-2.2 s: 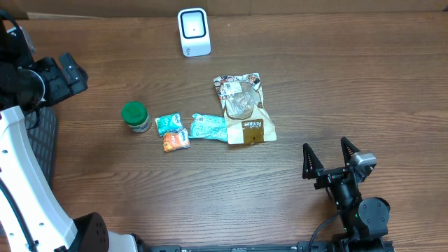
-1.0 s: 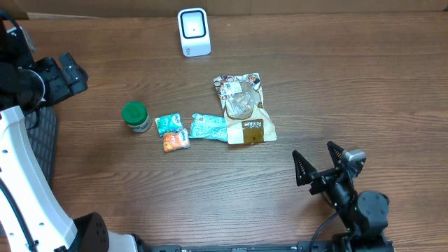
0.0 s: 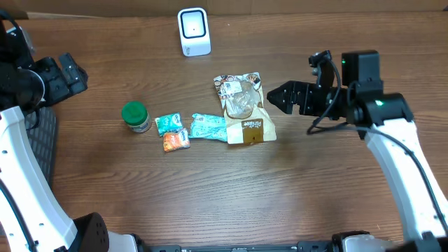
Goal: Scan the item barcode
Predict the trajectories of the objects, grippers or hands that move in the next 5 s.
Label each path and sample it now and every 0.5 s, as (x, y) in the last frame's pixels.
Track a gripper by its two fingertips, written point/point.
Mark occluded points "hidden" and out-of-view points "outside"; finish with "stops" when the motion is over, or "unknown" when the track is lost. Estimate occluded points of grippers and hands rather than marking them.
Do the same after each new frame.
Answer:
beige and brown snack pouch: (245, 109) (245, 109) (245, 109) (245, 109) (245, 109) (246, 109) (248, 111) (250, 112) (251, 114) (251, 117) (253, 114)
robot's left gripper: (35, 101)/(80, 79) (35, 101)/(80, 79) (34, 97)/(78, 74) (92, 63)/(94, 62) (214, 77)/(214, 77) (232, 110)/(232, 110) (232, 119)/(232, 119) (234, 125)/(234, 125) (234, 125)/(234, 125) (234, 126)/(234, 125) (230, 125)/(230, 125)
robot's right gripper: (271, 99)/(294, 100) (265, 104)/(282, 108) (266, 104)/(286, 109) (265, 104)/(286, 109) (275, 97)/(291, 104) (279, 91)/(295, 97) (273, 95)/(289, 100) (270, 99)/(286, 103) (264, 110)/(277, 114) (249, 125)/(254, 127) (250, 126)/(253, 127)

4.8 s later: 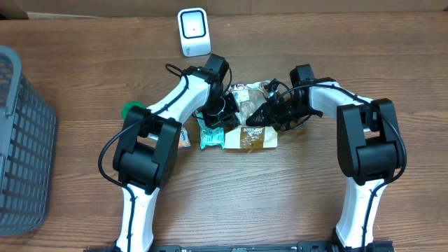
beige and brown snack pouch: (251, 115) (257, 111) (245, 110) (225, 108) (228, 99) (228, 70) (227, 42) (225, 22) (219, 17) (214, 12) (211, 10)
robot's left gripper: (234, 125)/(235, 125) (206, 87)/(206, 87) (79, 75)/(81, 74) (35, 90)/(61, 79) (29, 94)/(70, 76) stops
robot's right gripper: (249, 124)/(253, 125) (255, 120)/(259, 122) (255, 118)/(258, 117) (226, 122)/(229, 119) (234, 122)/(237, 120) (252, 77)/(257, 74) (230, 33)/(236, 29) (227, 22)/(231, 17) (227, 5)/outside (225, 2)/outside (225, 16)/(224, 11)

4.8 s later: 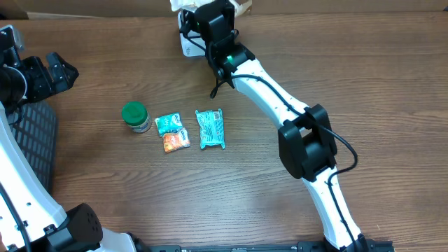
beige and brown snack pouch: (211, 8) (211, 13) (211, 18) hidden (323, 46) (323, 59) (325, 79) (326, 100) (326, 109) stops
robot's right gripper: (225, 8)/(225, 2) (225, 21)/(225, 16) (225, 21)/(226, 16) (237, 18)/(240, 12) (302, 56)/(308, 53) (340, 76)/(345, 78) (336, 100)/(344, 105) (334, 89)/(357, 105) (273, 87)/(300, 90) (214, 115)/(217, 114) (193, 135)/(193, 135)

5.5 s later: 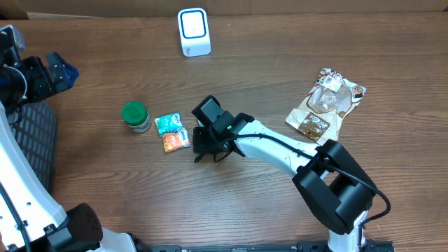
robot's right gripper: (201, 146)/(201, 146) (224, 133)/(226, 133) (246, 103)/(255, 104) (245, 73)/(253, 71) (218, 91)/(223, 90) (227, 106)/(233, 104) (235, 117)/(240, 115) (236, 106)/(244, 104) (241, 98)/(262, 97) (237, 117)/(260, 118) (230, 116)/(249, 120)

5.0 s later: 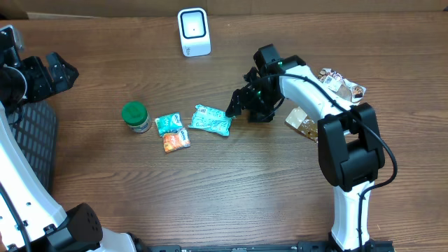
light teal wipes packet: (211, 120) (211, 120) (213, 120) (220, 122) (224, 122) (223, 122) (220, 124) (218, 124) (216, 124) (225, 108) (233, 93)
robot's right gripper: (229, 116)/(249, 120) (212, 122)/(227, 126) (220, 125)/(221, 125) (232, 123)/(232, 123) (232, 124)/(237, 124) (236, 119)/(245, 120) (228, 120)/(234, 121) (224, 123)/(230, 125) (226, 123)/(228, 124) (227, 121)/(227, 121) (245, 85)/(245, 85)

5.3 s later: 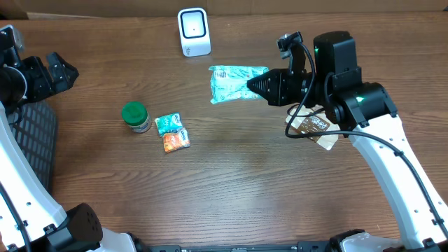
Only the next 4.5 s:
light teal wipes packet: (238, 83) (236, 93) (233, 81) (229, 49) (218, 27) (206, 4) (202, 8) (198, 12) (195, 15) hidden
robot's right gripper: (253, 87)/(253, 87) (250, 94)/(250, 94) (249, 97)/(249, 97) (237, 26)/(237, 26) outside (209, 2)/(209, 2) (205, 7)/(205, 7) (204, 15)/(204, 14) (202, 15)/(202, 14) (214, 20)/(214, 20)

